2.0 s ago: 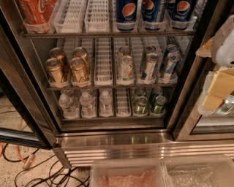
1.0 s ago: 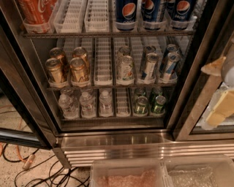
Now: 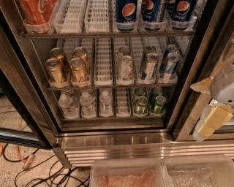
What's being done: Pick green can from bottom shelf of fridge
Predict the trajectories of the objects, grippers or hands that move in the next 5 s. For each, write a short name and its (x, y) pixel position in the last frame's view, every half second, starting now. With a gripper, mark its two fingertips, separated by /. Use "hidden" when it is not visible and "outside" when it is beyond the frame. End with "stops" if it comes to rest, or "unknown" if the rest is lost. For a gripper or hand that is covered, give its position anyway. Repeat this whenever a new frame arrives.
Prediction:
robot gripper: (197, 139)/(191, 87) (178, 149)/(177, 102) (150, 166)/(157, 123) (142, 169)/(152, 133) (144, 163)/(157, 137) (142, 163)/(156, 137) (135, 162)/(150, 137) (127, 153)/(145, 132) (128, 146)/(150, 128) (127, 140)/(154, 126) (125, 139)/(152, 125)

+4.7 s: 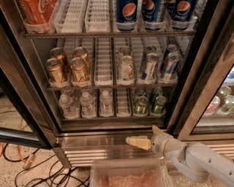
robot gripper: (127, 140)/(153, 126) (124, 139)/(151, 125) (120, 137)/(148, 123) (118, 133)/(148, 120) (120, 129)/(152, 119) (120, 128)/(154, 119) (119, 130)/(152, 120) (118, 128)/(152, 118) (118, 123)/(153, 115) (119, 120)/(155, 115) (122, 118)/(158, 116)

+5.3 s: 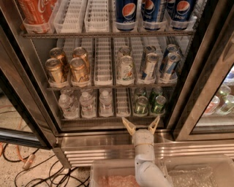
robot gripper: (123, 118)/(159, 116) (123, 117)/(159, 116) (123, 116)/(157, 116) (124, 115)/(155, 115) (128, 111)/(151, 112) (133, 107)/(151, 109) (135, 104)/(156, 106) (133, 103)/(153, 105) (131, 101)/(151, 104) (130, 99)/(151, 101) (133, 97)/(151, 99)

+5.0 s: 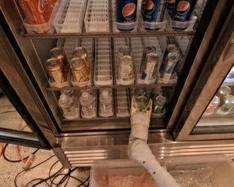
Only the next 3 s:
green can: (141, 104) (142, 105) (142, 106) (144, 103) (146, 100) (153, 107) (160, 118)
robot gripper: (133, 97)/(151, 99) (135, 97)/(150, 99) (135, 98)/(150, 100) (136, 95)/(152, 97) (138, 92)/(155, 95) (145, 99)/(163, 102) (151, 110)/(170, 113)

